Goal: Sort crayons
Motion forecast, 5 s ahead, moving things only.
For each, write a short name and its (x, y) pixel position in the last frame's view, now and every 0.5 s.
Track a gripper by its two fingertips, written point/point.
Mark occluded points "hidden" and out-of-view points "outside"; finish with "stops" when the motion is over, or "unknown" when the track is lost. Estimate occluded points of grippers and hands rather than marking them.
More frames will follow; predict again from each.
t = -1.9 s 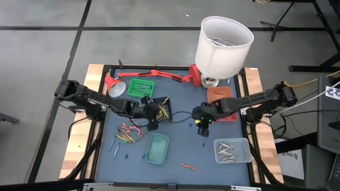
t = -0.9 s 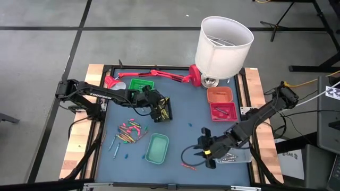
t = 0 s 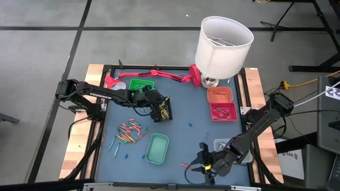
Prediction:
orange crayon: (189, 167) (189, 167) (189, 166) (189, 166) (188, 165) (188, 163) (191, 151) (194, 139) hidden hidden hidden
robot's left gripper: (161, 99)/(162, 103) (161, 99)/(162, 103) (161, 99)/(162, 103) (160, 99)/(162, 103) (160, 99)/(162, 103) (154, 97)/(155, 101) (144, 105)/(144, 109) (139, 111)/(140, 115) (140, 108)/(141, 112) (141, 108)/(142, 112) (142, 103)/(143, 107)
robot's right gripper: (191, 169)/(191, 164) (188, 171)/(188, 166) (188, 169)/(188, 164) (189, 167)/(189, 163) (189, 164)/(189, 162) (188, 163)/(188, 162) (187, 159)/(187, 158) (194, 140)/(195, 140) (214, 107)/(214, 106) (221, 98)/(221, 97) (222, 96)/(222, 95)

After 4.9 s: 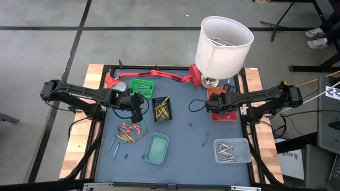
robot's left gripper: (141, 105)/(143, 109) (143, 101)/(143, 106) (142, 105)/(142, 108) (141, 106)/(140, 109) (141, 108)/(140, 109) (140, 110)/(140, 110) (141, 112)/(141, 113) (140, 123)/(140, 123) (142, 127)/(142, 128) (160, 118)/(160, 118) (164, 107)/(164, 107)
robot's right gripper: (222, 96)/(222, 96) (222, 96)/(222, 95) (221, 98)/(223, 93) (221, 98)/(223, 93) (221, 98)/(223, 93) (217, 107)/(219, 102) (215, 111)/(216, 107) (206, 114)/(208, 110) (198, 113)/(199, 109) (195, 113)/(197, 109) (196, 128)/(196, 124)

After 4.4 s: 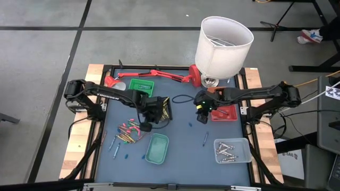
robot's left gripper: (156, 121)/(156, 122) (164, 109)/(164, 109) (164, 104)/(164, 106) stops
robot's right gripper: (196, 113)/(198, 109) (195, 125)/(196, 121) (200, 140)/(199, 135) (203, 146)/(201, 141) (206, 144)/(203, 140) (205, 142)/(203, 138) (205, 142)/(203, 140) (206, 134)/(204, 132) (210, 127)/(208, 125) (208, 132)/(206, 130) (208, 134)/(206, 132)

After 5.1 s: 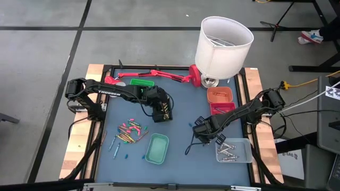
robot's left gripper: (164, 103)/(164, 107) (164, 103)/(164, 107) (164, 103)/(164, 106) (164, 103)/(164, 107) (157, 105)/(157, 108) (149, 116)/(149, 120) (147, 126)/(146, 130) (142, 133)/(142, 137) stops
robot's right gripper: (208, 134)/(206, 132) (207, 135)/(205, 133) (208, 135)/(206, 133) (207, 134)/(207, 134) (207, 134)/(206, 133) (205, 132)/(204, 131) (211, 124)/(211, 123) (222, 116)/(221, 115) (223, 112)/(223, 111) stops

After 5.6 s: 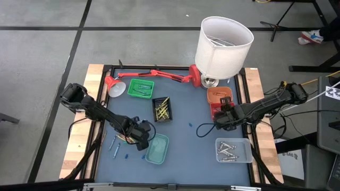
brown crayon: hidden hidden hidden hidden hidden hidden (156, 154) (152, 150) stops
robot's left gripper: (145, 133)/(146, 136) (143, 132)/(144, 134) (144, 133)/(144, 134) (148, 135)/(148, 135) (159, 139)/(159, 139) (160, 141)/(160, 142) (161, 136)/(162, 140) (159, 127)/(159, 131) (144, 110)/(145, 114) (138, 109)/(138, 113) (137, 113)/(138, 117)
robot's right gripper: (223, 114)/(222, 109) (223, 114)/(222, 109) (215, 115)/(215, 110) (189, 119)/(190, 114) (178, 123)/(179, 118) (175, 125)/(175, 119) (174, 124)/(175, 119) (183, 117)/(184, 111) (196, 104)/(197, 98) (205, 99)/(206, 94) (211, 100)/(212, 95)

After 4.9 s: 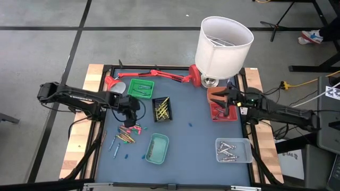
robot's left gripper: (137, 113)/(137, 117) (142, 115)/(142, 119) (142, 115)/(142, 119) (140, 120)/(139, 123) (139, 120)/(139, 124) (139, 121)/(138, 125) (139, 121)/(139, 125) (137, 121)/(137, 124) (135, 121)/(134, 124) (135, 122)/(134, 125) (137, 122)/(137, 123)
robot's right gripper: (211, 99)/(211, 94) (212, 101)/(212, 96) (210, 103)/(211, 99) (210, 103)/(211, 99) (210, 103)/(211, 98) (211, 107)/(211, 102) stops

